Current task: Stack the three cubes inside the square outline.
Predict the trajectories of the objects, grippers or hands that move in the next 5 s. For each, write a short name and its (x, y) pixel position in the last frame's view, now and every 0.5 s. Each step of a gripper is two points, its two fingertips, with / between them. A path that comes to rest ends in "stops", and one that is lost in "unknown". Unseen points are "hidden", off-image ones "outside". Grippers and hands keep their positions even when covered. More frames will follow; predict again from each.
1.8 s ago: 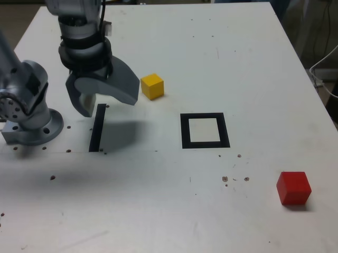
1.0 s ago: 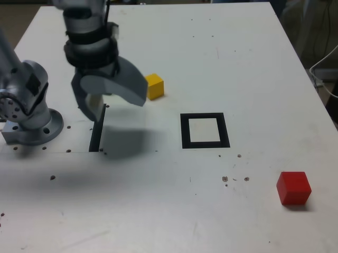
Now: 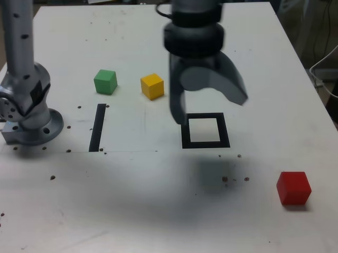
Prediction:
red cube: (294, 188) (294, 188) (294, 188) (294, 188) (294, 188) (294, 188) (290, 186) (284, 182) (256, 142) (218, 105) (202, 98)
gripper: (239, 117)/(184, 116) (295, 138)/(235, 138) (321, 177)/(259, 174) (322, 195)/(268, 191) (318, 195)/(276, 193) (318, 193)/(280, 191) (313, 194)/(280, 192) (290, 192)/(275, 191) (268, 157)/(253, 156) (218, 105)/(206, 105) (205, 104)/(193, 104)

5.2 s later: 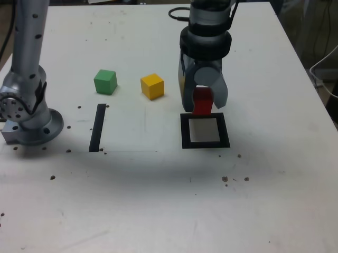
red cube: (202, 101) (201, 105) (199, 114) (201, 120) (202, 123) stops
gripper: (207, 107)/(195, 107) (205, 111)/(193, 110) (204, 121)/(193, 121) (214, 128)/(197, 128) (235, 126)/(189, 126) (223, 103)/(176, 104) (199, 77)/(157, 82) (177, 74)/(140, 81) (165, 79)/(135, 85) (171, 92)/(145, 96) (168, 90)/(148, 93)

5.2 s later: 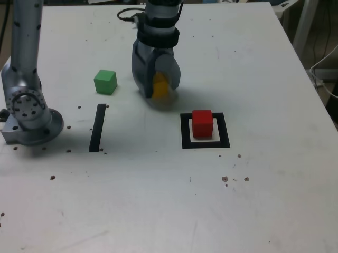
yellow cube: (158, 85) (153, 84) (165, 76) (186, 85) (200, 104) (204, 106) (203, 106) (201, 108) (204, 109) stops
gripper: (164, 92)/(148, 94) (154, 93)/(145, 94) (165, 80)/(154, 80) (192, 97)/(180, 96) (202, 111)/(189, 111) (209, 116)/(197, 116) (207, 115)/(194, 114) (212, 117)/(190, 116) (231, 120)/(194, 118) (229, 113)/(183, 109) (212, 91)/(163, 87)

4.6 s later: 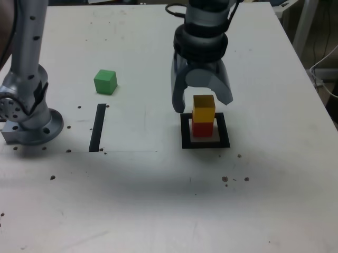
gripper: (229, 108)/(182, 105) (205, 88)/(156, 82) (160, 77)/(116, 63) (138, 64)/(97, 48) (128, 66)/(87, 51) (123, 75)/(84, 58) (120, 82)/(81, 66) (125, 90)/(90, 75) (118, 89)/(93, 78) (112, 87)/(96, 81) (109, 88)/(102, 86)

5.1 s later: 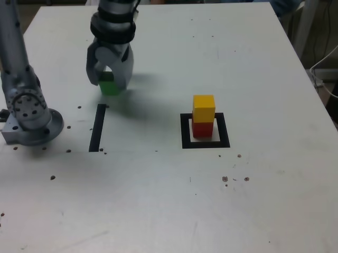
green cube: (110, 83) (123, 47) (168, 48) (192, 60) (197, 73) (199, 80) (200, 86) (200, 89) (202, 92) stops
gripper: (111, 85)/(105, 83) (125, 50)/(118, 48) (177, 46)/(169, 45) (191, 64)/(184, 62) (204, 79)/(197, 78) (200, 83)/(193, 82) (197, 87)/(189, 86) (206, 93)/(188, 89) (230, 95)/(189, 88) (234, 93)/(186, 84) (218, 74)/(166, 68)

